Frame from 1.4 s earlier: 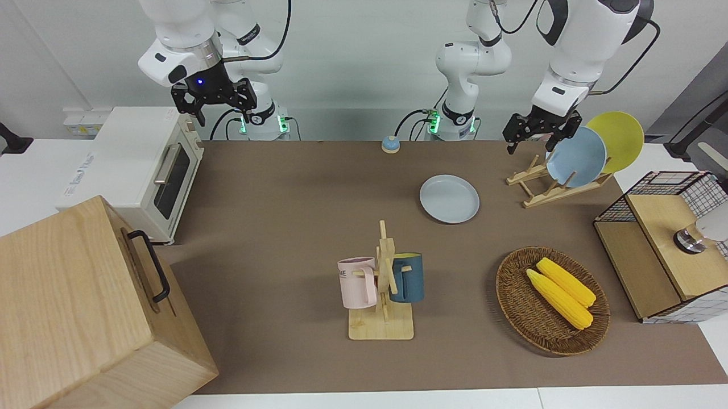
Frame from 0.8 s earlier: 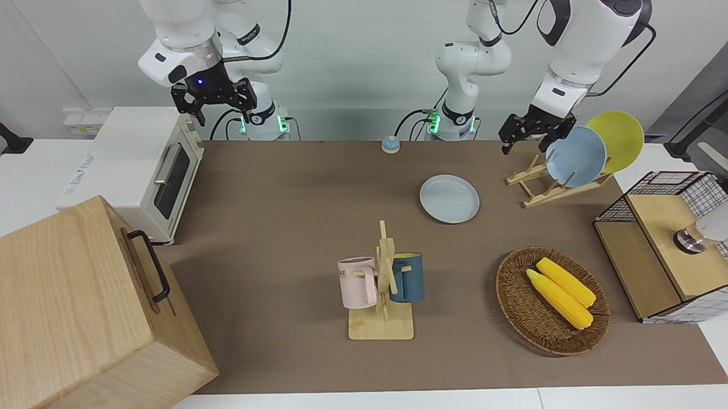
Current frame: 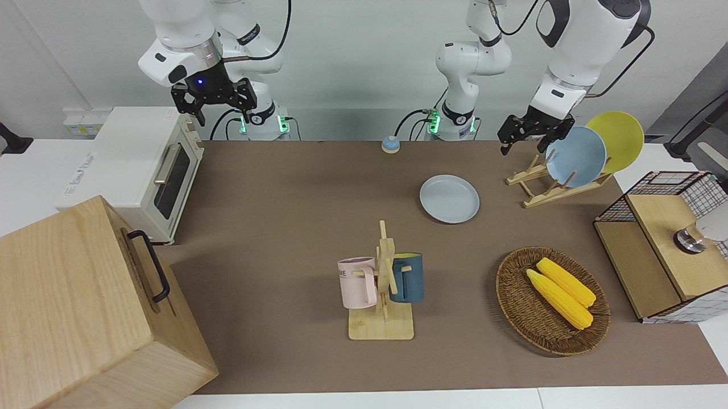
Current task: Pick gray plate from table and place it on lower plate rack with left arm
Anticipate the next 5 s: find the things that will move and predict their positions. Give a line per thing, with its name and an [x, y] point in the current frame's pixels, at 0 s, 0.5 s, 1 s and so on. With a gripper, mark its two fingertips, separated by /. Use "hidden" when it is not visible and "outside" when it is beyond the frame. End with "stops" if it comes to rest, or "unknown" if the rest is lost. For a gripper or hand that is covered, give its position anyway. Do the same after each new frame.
gray plate: [449, 199] [449, 199] [449, 199] [449, 199] [449, 199] [449, 199] [457, 197] [488, 187] [521, 170] [542, 164] [545, 166]
robot's left gripper: [505, 153]/[539, 150] [494, 168]/[525, 165] [480, 183]/[508, 180] [468, 190]/[493, 187] [464, 195]/[483, 191] [471, 195]/[473, 194] [477, 192]/[478, 192] [516, 172]/[517, 172] [548, 148]/[548, 148] [563, 139]/[564, 138] [571, 139]/[572, 138]

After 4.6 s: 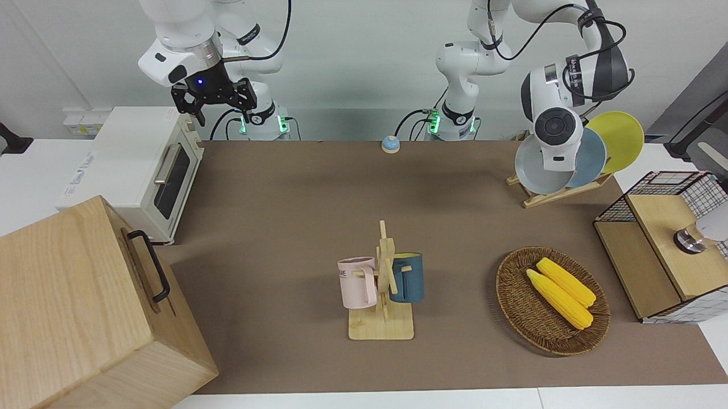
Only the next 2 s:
robot's left gripper: [566, 138]/[567, 138] [570, 140]/[571, 139] [561, 147]/[566, 144] [543, 159]/[567, 139] [515, 182]/[542, 163]

